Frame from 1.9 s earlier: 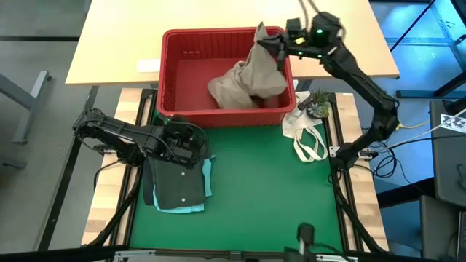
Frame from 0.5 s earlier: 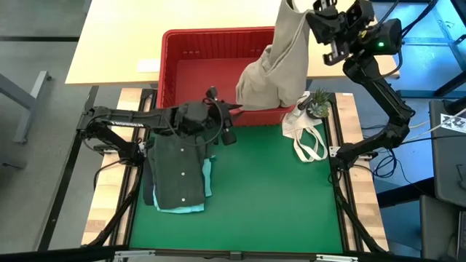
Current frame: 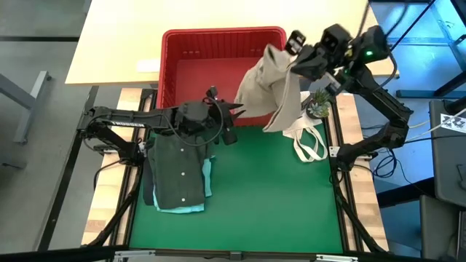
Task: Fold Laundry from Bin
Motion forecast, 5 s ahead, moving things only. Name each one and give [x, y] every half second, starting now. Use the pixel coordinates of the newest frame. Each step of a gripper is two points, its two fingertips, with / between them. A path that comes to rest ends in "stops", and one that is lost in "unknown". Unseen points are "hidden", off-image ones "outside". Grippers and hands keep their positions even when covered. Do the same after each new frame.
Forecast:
beige shorts: [270, 90] [260, 94] [254, 97] [253, 97] [249, 96] [239, 95] [229, 93] [226, 92] stops
robot's left gripper: [244, 106]/[245, 110] [249, 116]/[251, 122] [249, 117]/[252, 131] [249, 118]/[253, 132] [251, 122]/[251, 123] [244, 108]/[244, 108] [221, 88]/[221, 88] [214, 82]/[214, 82] stops
robot's right gripper: [293, 65]/[292, 64] [268, 71]/[267, 71] [253, 74]/[253, 73] [253, 74]/[252, 73] [253, 74]/[252, 73] [258, 75]/[251, 64] [273, 89]/[266, 74] [279, 100]/[282, 88] [279, 106]/[283, 95] [273, 107]/[277, 95] [269, 106]/[273, 94]

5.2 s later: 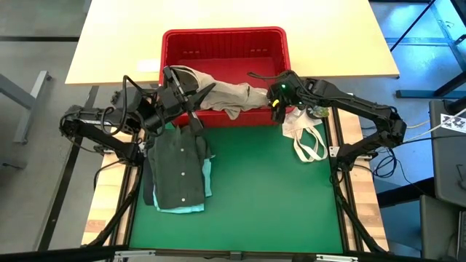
beige shorts: [224, 92] [224, 90] [232, 82] [242, 70] [242, 71] [255, 94] [255, 111] [253, 129] [254, 144] [255, 166] [257, 185]
bottle with orange label: [299, 110] [299, 110] [299, 110] [299, 110] [299, 110] [299, 110] hidden [299, 110] [300, 113] [305, 123] [308, 130]
robot's left gripper: [214, 83]/[214, 83] [213, 81]/[213, 81] [202, 53]/[202, 53] [186, 28]/[186, 29] [166, 12]/[167, 13] [206, 66]/[206, 66] [209, 107]/[209, 107] [208, 144]/[208, 144] [211, 180]/[211, 180] [214, 208]/[214, 208] [216, 227]/[216, 228]
robot's right gripper: [269, 105]/[272, 95] [273, 94]/[274, 93] [291, 54]/[291, 54] [310, 24]/[310, 23] [314, 18]/[314, 17] [308, 62]/[308, 61] [307, 97]/[308, 96] [303, 134]/[303, 133] [309, 168]/[309, 167] [313, 200]/[313, 199] [318, 220]/[318, 219]

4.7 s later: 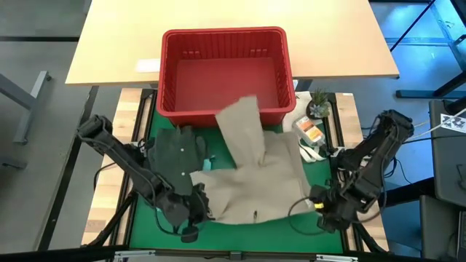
beige shorts: [255, 176] [257, 189] [256, 192] [257, 196] [257, 200] [257, 203] stops
robot's left gripper: [215, 219]/[215, 219] [215, 229]/[215, 229] [210, 236]/[210, 236] [209, 235]/[209, 241] [203, 241]/[203, 250] [206, 246]/[206, 255] [236, 216]/[235, 224] [243, 170]/[243, 177] [238, 163]/[238, 170] stops
robot's right gripper: [316, 210]/[316, 209] [319, 224]/[319, 223] [321, 233]/[321, 232] [321, 238]/[321, 237] [320, 243]/[322, 233] [319, 242]/[321, 231] [296, 207]/[298, 196] [282, 157]/[284, 147] [287, 150]/[289, 141] [286, 154]/[287, 145] [287, 151]/[287, 149]

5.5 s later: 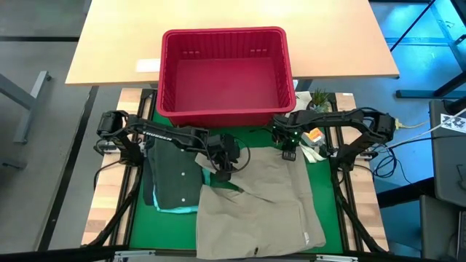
beige shorts: [257, 204] [258, 203] [260, 199] [264, 193] stops
robot's left gripper: [238, 164]/[237, 171] [238, 164]/[237, 171] [238, 164]/[238, 171] [238, 158]/[239, 165] [232, 156]/[233, 163] [209, 155]/[211, 161] [199, 151]/[203, 157] [201, 152]/[204, 158] [211, 157]/[214, 161] [218, 159]/[218, 159] [230, 159]/[230, 160]
robot's right gripper: [286, 151]/[287, 147] [288, 154]/[289, 147] [289, 152]/[289, 149] [293, 137]/[293, 137] [296, 136]/[296, 135] [295, 139]/[295, 138] [294, 141]/[296, 135] [297, 143]/[300, 136] [286, 139]/[289, 131] [266, 148]/[268, 141] [241, 157]/[240, 149]

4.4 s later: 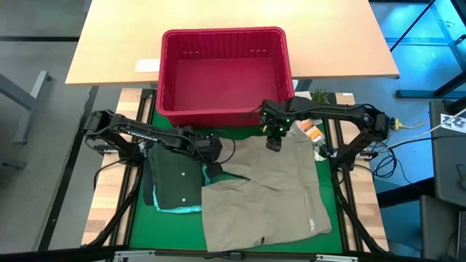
robot's left gripper: [217, 159]/[217, 159] [228, 160]/[228, 160] [234, 160]/[234, 160] [234, 160]/[234, 160] [234, 159]/[234, 160] [234, 159]/[234, 160] [234, 154]/[235, 160] [230, 146]/[231, 154] [224, 154]/[224, 157] [221, 158]/[221, 159] [210, 169]/[210, 169]
robot's right gripper: [270, 146]/[272, 140] [245, 156]/[244, 148] [235, 157]/[232, 148] [236, 160]/[231, 152] [237, 160]/[232, 153] [236, 156]/[234, 153] [238, 147]/[237, 147] [243, 144]/[243, 144] [244, 141]/[244, 141] [244, 142]/[244, 140] [247, 141]/[246, 131]

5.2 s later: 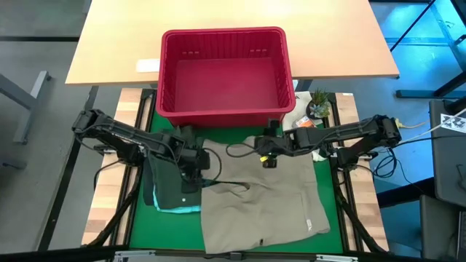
beige shorts: [261, 193] [260, 193] [262, 193] [271, 192] [272, 192] [272, 192] [272, 192] [272, 192] [272, 192] [272, 192] [265, 188]
robot's left gripper: [202, 177]/[202, 177] [199, 184]/[199, 184] [201, 182]/[201, 184] [204, 176]/[204, 182] [217, 161]/[218, 167] [230, 175]/[229, 182] [230, 197]/[229, 205] [225, 206]/[224, 215] stops
robot's right gripper: [258, 145]/[259, 134] [280, 161]/[282, 151] [297, 171]/[299, 162] [310, 171]/[314, 162] [297, 168]/[300, 159] [287, 174]/[289, 164] [289, 210]/[288, 199] [308, 240]/[306, 228] [311, 242]/[310, 230] [309, 234]/[309, 234] [292, 223]/[292, 223]

